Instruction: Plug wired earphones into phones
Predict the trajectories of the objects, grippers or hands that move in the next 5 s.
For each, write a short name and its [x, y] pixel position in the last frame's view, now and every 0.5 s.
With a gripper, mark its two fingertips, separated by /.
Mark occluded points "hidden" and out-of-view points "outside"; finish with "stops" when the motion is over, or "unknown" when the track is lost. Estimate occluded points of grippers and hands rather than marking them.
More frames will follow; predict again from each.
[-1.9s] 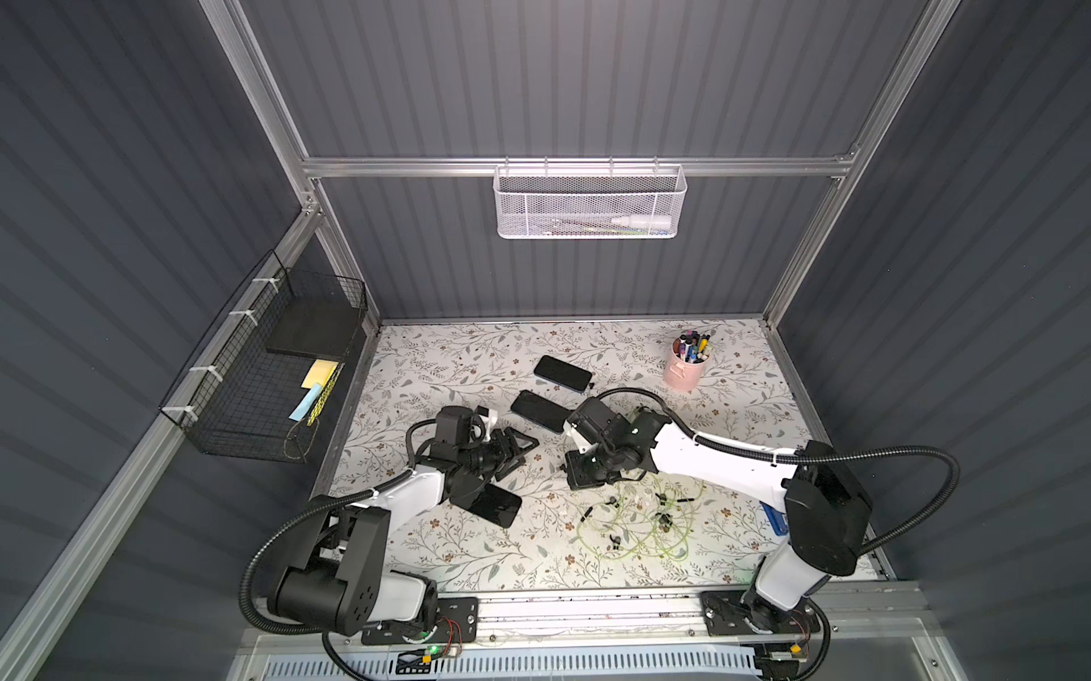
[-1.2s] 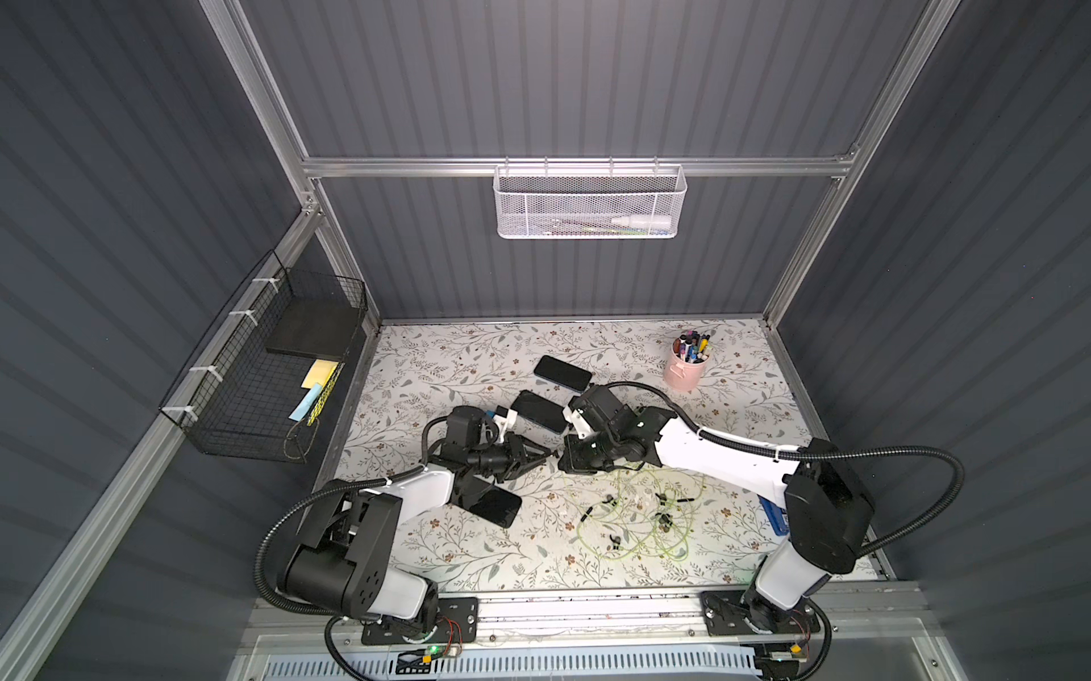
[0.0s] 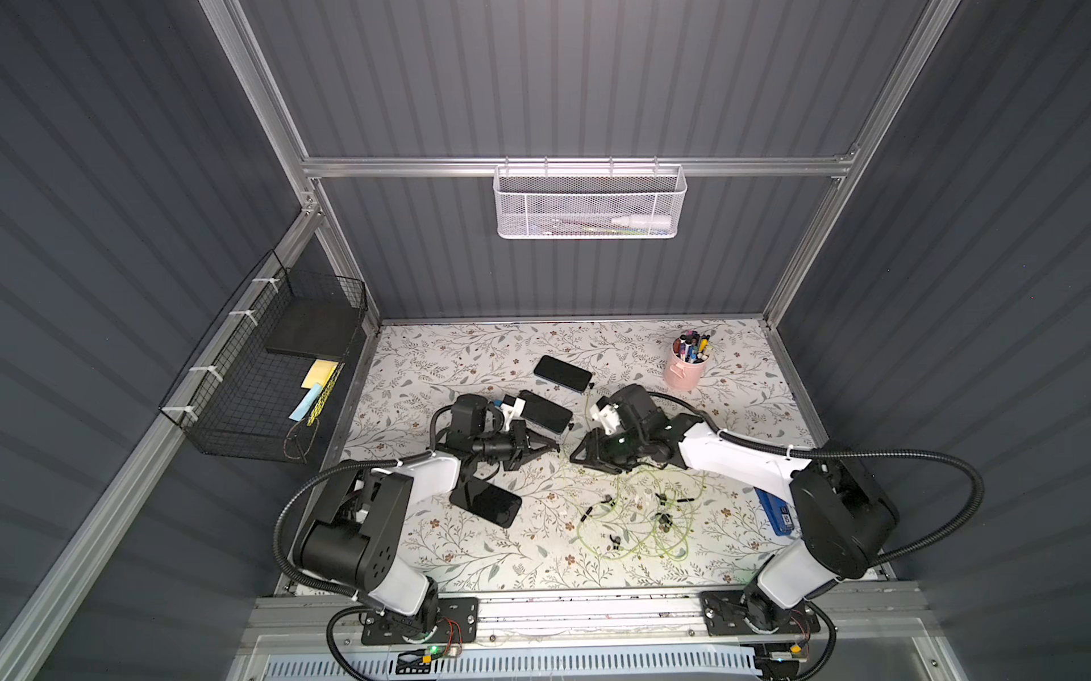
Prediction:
robot's left gripper: [555, 445]/[555, 445] [566, 430]/[566, 429] [568, 428]/[568, 427] [568, 427]/[568, 427] [569, 428]/[569, 426] [510, 417]/[516, 407] [496, 442]/[506, 432] [524, 452]/[533, 442] [540, 454]/[546, 445] [495, 446]/[507, 432] [526, 466]/[536, 453]
robot's right gripper: [571, 458]/[582, 461] [574, 431]/[578, 436] [573, 430]/[574, 432] [573, 431]/[573, 431] [573, 430]/[573, 431] [557, 474]/[571, 474] [545, 486]/[557, 484] [561, 486]/[561, 486] [571, 475]/[578, 475] [546, 485]/[561, 482] [565, 484]/[565, 484]

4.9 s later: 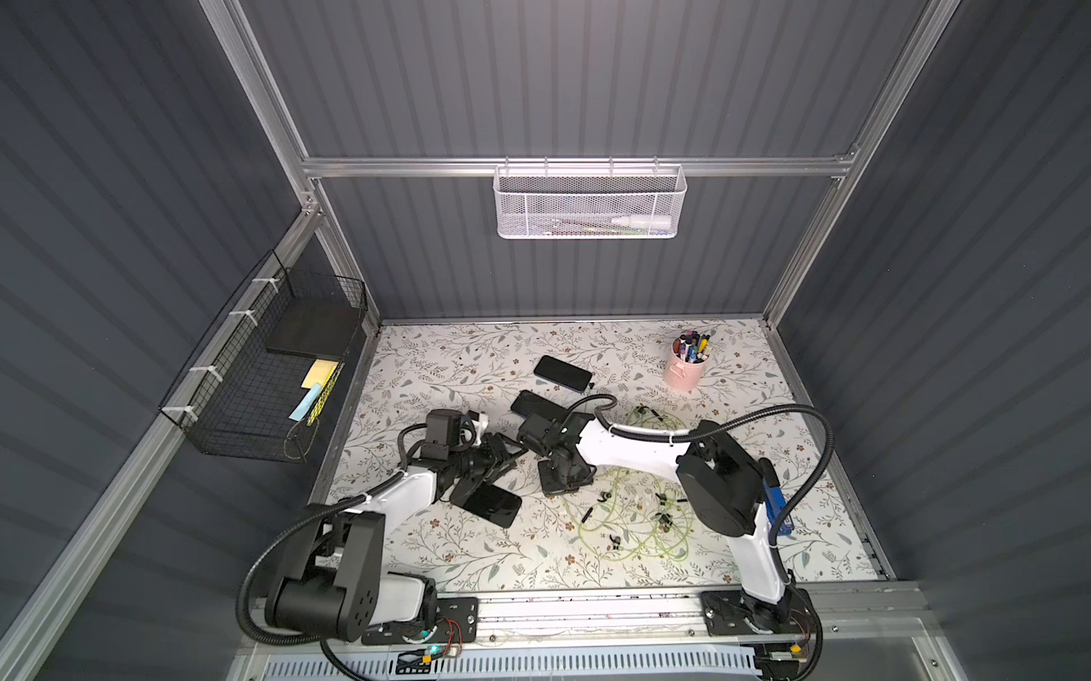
robot's left gripper: [517, 463]/[527, 450] [547, 457]/[553, 447] [552, 454]/[555, 448] [553, 450]/[555, 446] [554, 448]/[555, 447] [556, 443]/[557, 443] [584, 426]/[584, 426] [592, 423]/[592, 423] stops
robot's right gripper: [558, 486]/[559, 486] [572, 473]/[572, 473] [560, 467]/[560, 468] [560, 467]/[561, 467] [558, 468]/[558, 468] [570, 459]/[581, 462] [593, 430]/[597, 435] stops

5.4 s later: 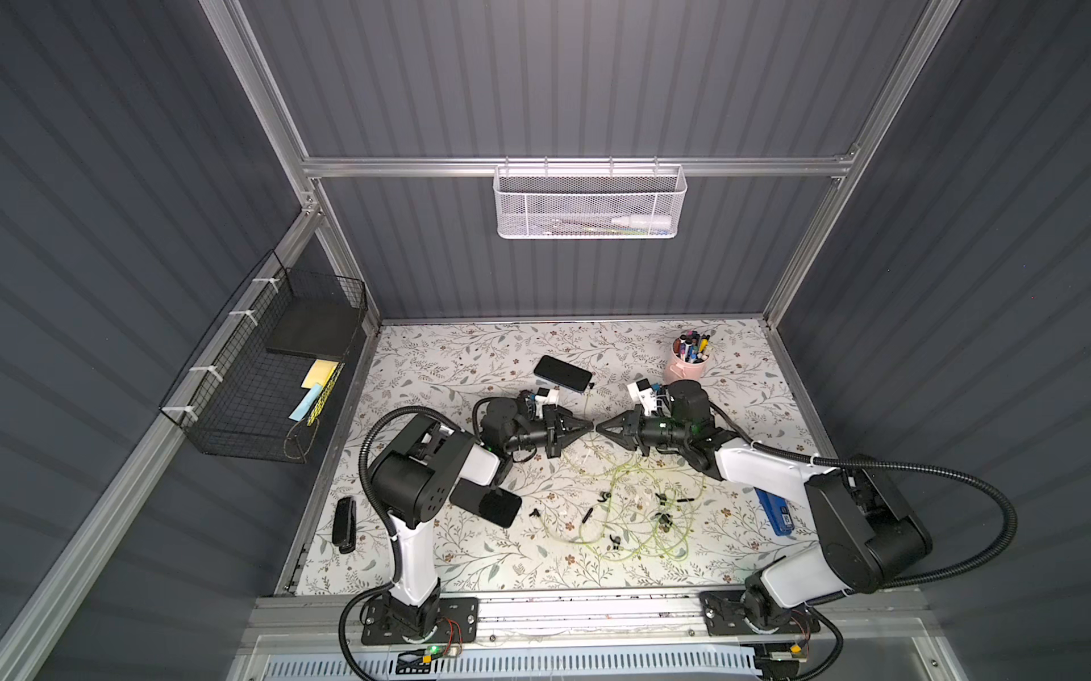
robot's left gripper: [593, 426]/[593, 425] [516, 386]/[521, 378] [477, 441]/[485, 425] [501, 452]/[509, 438] [544, 437]/[551, 425] [564, 441]/[568, 433] [567, 440]/[570, 434] [569, 440]/[570, 436] [570, 440]/[570, 439] [576, 436]/[576, 436] [585, 432]/[585, 431]
robot's right gripper: [599, 427]/[600, 428] [558, 487]/[572, 481] [540, 544]/[555, 528] [558, 518]/[559, 517] [592, 472]/[592, 472] [585, 465]/[585, 465] [582, 465]/[582, 465] [581, 465]/[581, 465] [580, 465]/[581, 465] [598, 433]/[602, 436] [591, 428]/[593, 432]

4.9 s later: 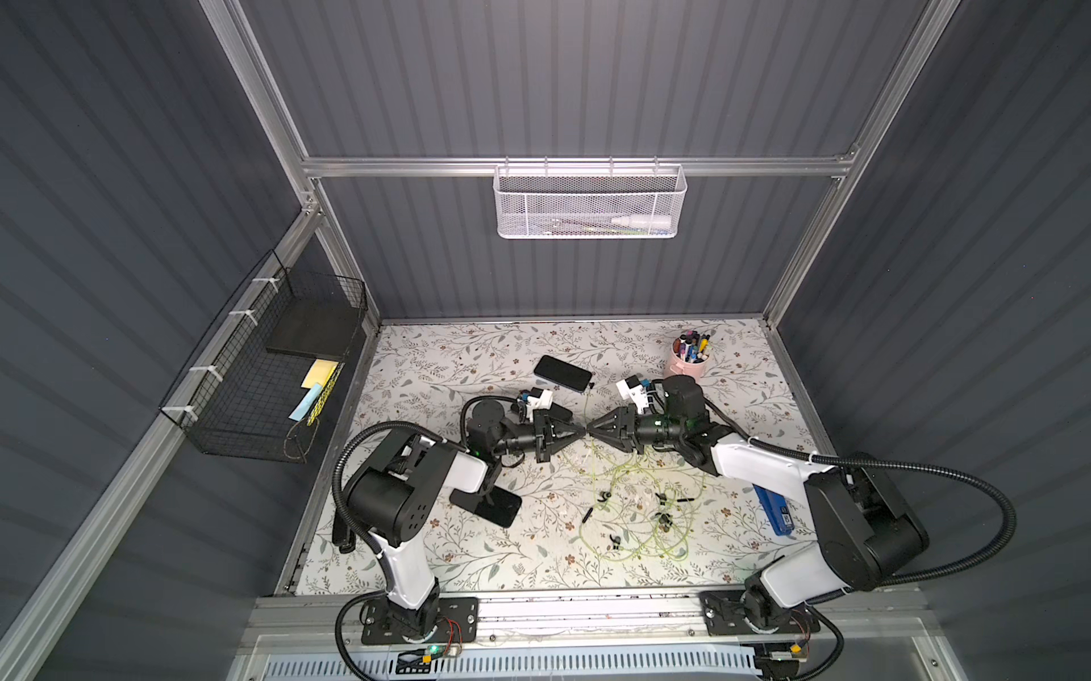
black smartphone: [486, 501] [486, 501] [486, 501] [486, 501] [486, 501] [486, 500] [488, 498] [490, 496] [495, 465] [507, 447] [511, 446]
robot's left gripper: [585, 432]/[585, 431] [585, 431]/[585, 430] [586, 431]/[586, 430] [540, 426]/[559, 398] [477, 506]/[505, 470] [473, 523]/[497, 484] [475, 519]/[499, 486] [480, 511]/[499, 485] [482, 476]/[498, 448] [510, 465]/[516, 434] [513, 464]/[518, 432]
robot's right gripper: [591, 428]/[594, 433] [591, 429]/[592, 431] [591, 429]/[591, 430] [602, 433]/[603, 433] [612, 453]/[614, 453] [613, 454]/[614, 454] [615, 460]/[616, 459] [614, 468]/[615, 468] [585, 463]/[586, 463] [563, 454]/[564, 453] [558, 450]/[560, 449]

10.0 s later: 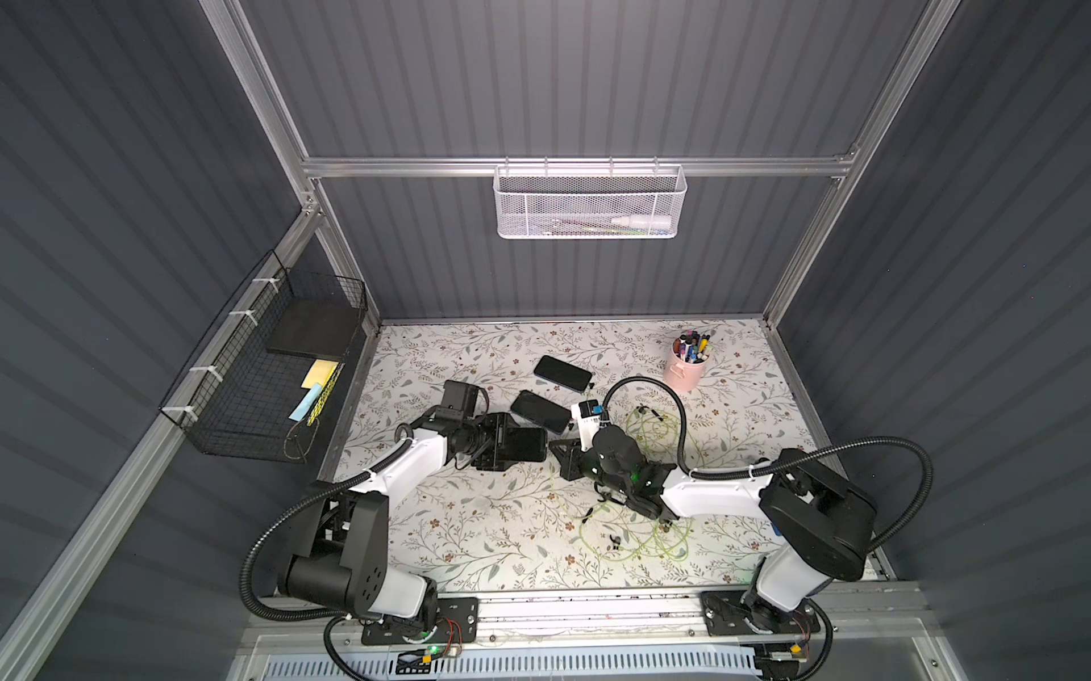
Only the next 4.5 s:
robot's left gripper: [517, 461]/[519, 429] [517, 459]/[519, 428] [517, 459]/[519, 428] [512, 456]/[519, 426] [494, 465]/[509, 439] [503, 461]/[527, 430] [465, 438]/[499, 414] [397, 423]/[440, 410] [396, 433]/[436, 420] [404, 423]/[444, 412]
robot's right gripper: [551, 444]/[552, 443] [549, 442]/[550, 442] [545, 442]/[547, 441] [556, 447]/[578, 441] [644, 423]/[683, 420] [699, 426]/[741, 428] [697, 409]/[739, 410] [707, 404]/[748, 408] stops

